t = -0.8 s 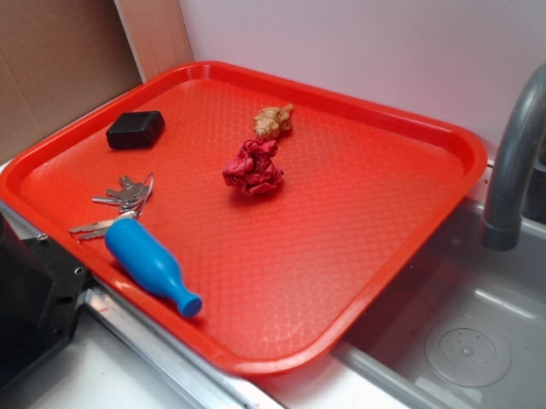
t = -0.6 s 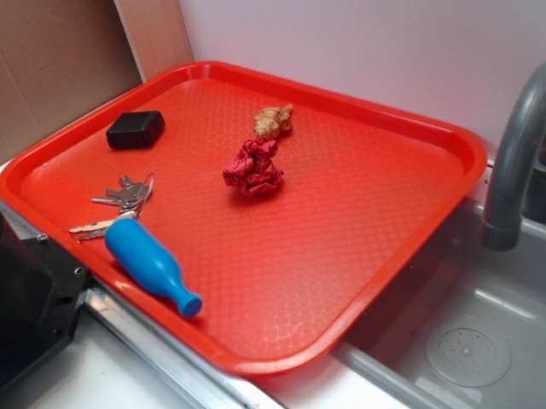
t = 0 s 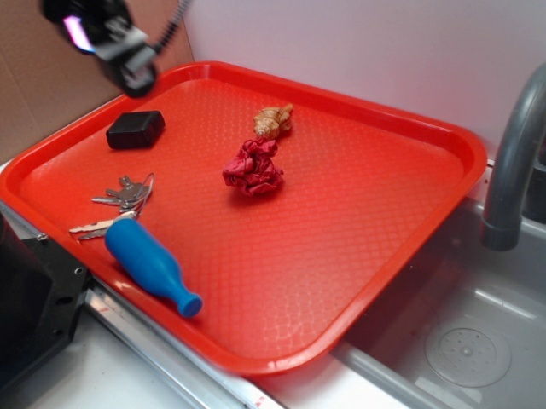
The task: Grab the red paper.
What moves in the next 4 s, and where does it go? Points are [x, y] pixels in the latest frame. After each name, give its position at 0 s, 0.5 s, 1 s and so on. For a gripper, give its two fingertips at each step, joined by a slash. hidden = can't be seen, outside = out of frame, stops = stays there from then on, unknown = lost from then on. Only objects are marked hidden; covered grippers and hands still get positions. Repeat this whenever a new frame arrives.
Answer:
crumpled red paper: [253, 169] [255, 168] [261, 166] [234, 172] [227, 175] [230, 175] [231, 176] [198, 139] [166, 103]
robot's right gripper: [104, 57]/[140, 90] [225, 123]/[254, 166] [275, 176]/[293, 209] [235, 146]/[251, 164] [115, 18]/[127, 21] [127, 57]/[152, 72] [185, 141]/[229, 161] [224, 190]/[266, 213] [189, 154]/[225, 170]

